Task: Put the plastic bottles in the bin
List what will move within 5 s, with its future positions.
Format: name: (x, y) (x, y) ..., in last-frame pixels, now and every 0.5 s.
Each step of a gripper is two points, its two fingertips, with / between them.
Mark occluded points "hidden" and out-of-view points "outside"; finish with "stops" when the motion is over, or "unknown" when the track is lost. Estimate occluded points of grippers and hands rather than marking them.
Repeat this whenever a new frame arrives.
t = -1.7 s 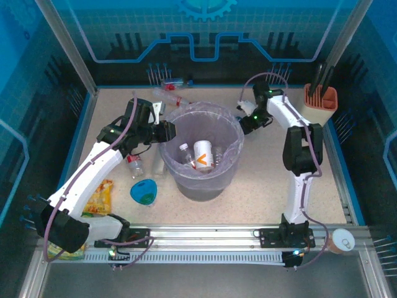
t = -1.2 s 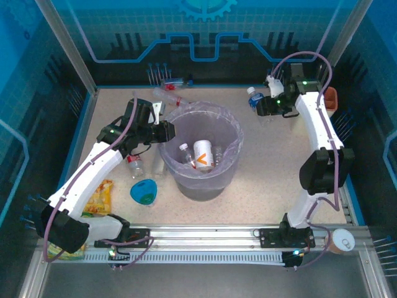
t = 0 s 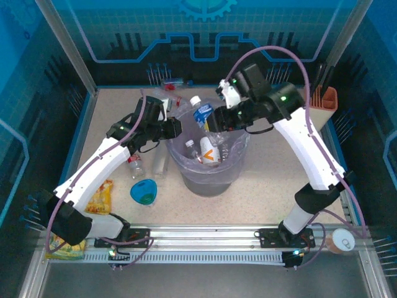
grey bin with plastic liner: (208, 145) (208, 145) (208, 145) (208, 145) (208, 145) (220, 145) (234, 145) (243, 144) (252, 144) stops
blue-label bottle with white cap: (208, 120) (205, 133) (203, 145) (202, 153) (201, 152) (211, 151) (223, 149) (231, 148) (239, 147) stops
robot's left gripper: (177, 128)/(180, 128) (178, 128)/(181, 127) (178, 128)/(181, 127) (177, 128)/(180, 127) (177, 128)/(180, 128) (187, 127)/(190, 126) (222, 119)/(225, 119) (212, 119)/(230, 121) (172, 96)/(190, 89) (155, 102)/(165, 88) (161, 101)/(168, 87)
robot's right gripper: (209, 128)/(219, 126) (206, 149)/(215, 149) (199, 147)/(217, 146) (197, 151)/(208, 150) (201, 130)/(223, 127) (250, 103)/(272, 108) (278, 125)/(300, 136) (276, 124)/(296, 134) (275, 121)/(295, 132) (273, 127)/(292, 137) (272, 132)/(291, 142)

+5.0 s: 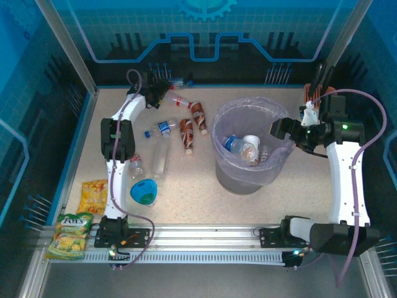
clear bottle with red cap: (171, 98) (171, 94) (172, 90) (173, 56) (210, 86) (243, 124) (250, 138) (245, 138) (236, 139) (231, 145) (233, 152)
robot's left gripper: (161, 101)/(168, 88) (164, 104)/(168, 95) (165, 98)/(168, 91) (160, 50)/(164, 43) (217, 80)/(222, 79) (245, 122)/(250, 123) (245, 131)/(257, 137) (238, 126)/(253, 134) (230, 119)/(248, 130) (230, 120)/(242, 128) (235, 133)/(244, 139)
robot's right gripper: (272, 132)/(291, 142) (272, 134)/(290, 144) (271, 133)/(289, 143) (273, 122)/(289, 133) (273, 122)/(290, 132) (274, 123)/(291, 134) (274, 124)/(291, 134) (276, 122)/(295, 132) (274, 121)/(293, 131) stops

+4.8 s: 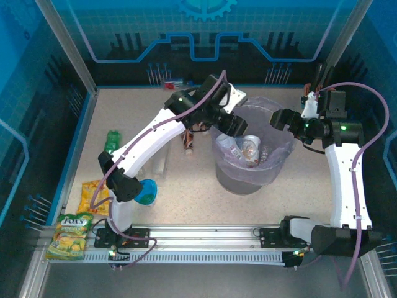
blue-label bottle with white cap: (239, 148) (239, 145) (239, 142) (229, 140) stops
clear bottle with red cap: (231, 151) (234, 153) (238, 154) stops
robot's left gripper: (232, 122)/(243, 129) (241, 139)/(248, 144) (227, 112)/(242, 119) (180, 86)/(195, 80) (163, 98)/(170, 83) (165, 92)/(169, 78) (164, 95)/(167, 80) (165, 92)/(166, 80) (166, 90)/(166, 82) (161, 93)/(162, 85) (155, 81)/(156, 69)
robot's right gripper: (273, 121)/(291, 131) (273, 117)/(292, 125) (271, 117)/(290, 125) (271, 118)/(291, 126) (270, 127)/(290, 135) (270, 133)/(290, 141) (271, 134)/(291, 142) (272, 137)/(293, 145) stops

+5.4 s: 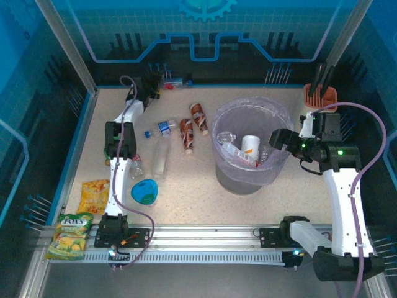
flower-label bottle with blue cap: (175, 84) (177, 84) (176, 86) (175, 90) (169, 92) (166, 93) (166, 94) (165, 95) (161, 82) (173, 103) (179, 108)
robot's left gripper: (160, 89)/(161, 76) (165, 90)/(166, 78) (167, 89)/(167, 82) (164, 99)/(166, 93) (156, 107)/(165, 93) (156, 94)/(171, 84) (161, 104)/(173, 97) (161, 104)/(170, 99) (157, 87)/(166, 82) (171, 113)/(180, 111) (179, 117)/(187, 117)
robot's right gripper: (273, 139)/(293, 148) (274, 141)/(294, 149) (275, 142)/(295, 151) (275, 143)/(295, 152) (275, 145)/(295, 154) (275, 146)/(295, 155) (275, 147)/(295, 155) (277, 144)/(297, 153) (270, 124)/(290, 131) (212, 90)/(230, 93) (181, 93)/(198, 97)

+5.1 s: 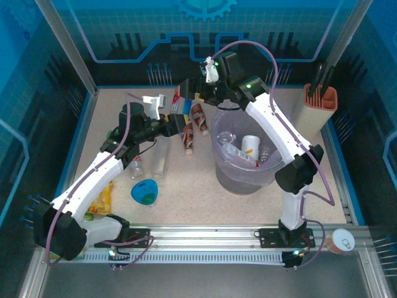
flower-label bottle with blue cap: (181, 109) (180, 107) (181, 94) (232, 77) (254, 122) (263, 146) stops
tall square clear bottle: (161, 156) (161, 156) (161, 156) (161, 156) (161, 156) (161, 156) (161, 156) (163, 155) (173, 156) (183, 157) (181, 163)
robot's left gripper: (179, 117)/(187, 117) (179, 116)/(187, 117) (176, 113)/(189, 114) (163, 121)/(179, 119) (151, 146)/(171, 143) (153, 161)/(172, 159) (151, 163)/(170, 161) (155, 163)/(169, 162) (157, 163)/(168, 162) (161, 144)/(171, 142) (162, 156)/(180, 151)
robot's right gripper: (180, 94)/(196, 98) (179, 92)/(189, 95) (182, 79)/(190, 82) (233, 62)/(242, 63) (264, 112)/(274, 110) (255, 135)/(264, 131) (249, 134)/(268, 126) (246, 122)/(266, 116) (241, 118)/(261, 114) (217, 111)/(234, 108) (213, 104)/(231, 103)

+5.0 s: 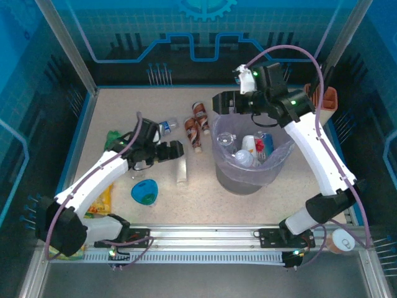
clear bottle with red cap: (245, 159) (245, 159) (245, 159) (245, 159) (245, 159) (245, 159) (245, 159) (245, 159) (240, 159) (233, 156) (233, 156)
tall square clear bottle: (181, 163) (182, 163) (181, 161) (184, 119) (188, 115) (190, 97) (241, 84) (256, 125) (255, 142) (244, 147) (244, 147)
robot's left gripper: (162, 157)/(181, 152) (172, 173)/(191, 171) (176, 174)/(187, 173) (182, 137)/(192, 136) (187, 132)/(196, 132) (178, 130)/(195, 129) (140, 141)/(160, 133) (125, 164)/(146, 154) (125, 175)/(144, 164) (127, 176)/(144, 165) (131, 175)/(142, 168)
robot's right gripper: (214, 104)/(232, 103) (230, 105)/(249, 105) (229, 107)/(248, 107) (196, 103)/(214, 102) (183, 105)/(197, 106) (183, 92)/(192, 92) (238, 77)/(249, 75) (246, 114)/(257, 110) (246, 135)/(256, 132) (239, 130)/(255, 126) (241, 115)/(259, 112)

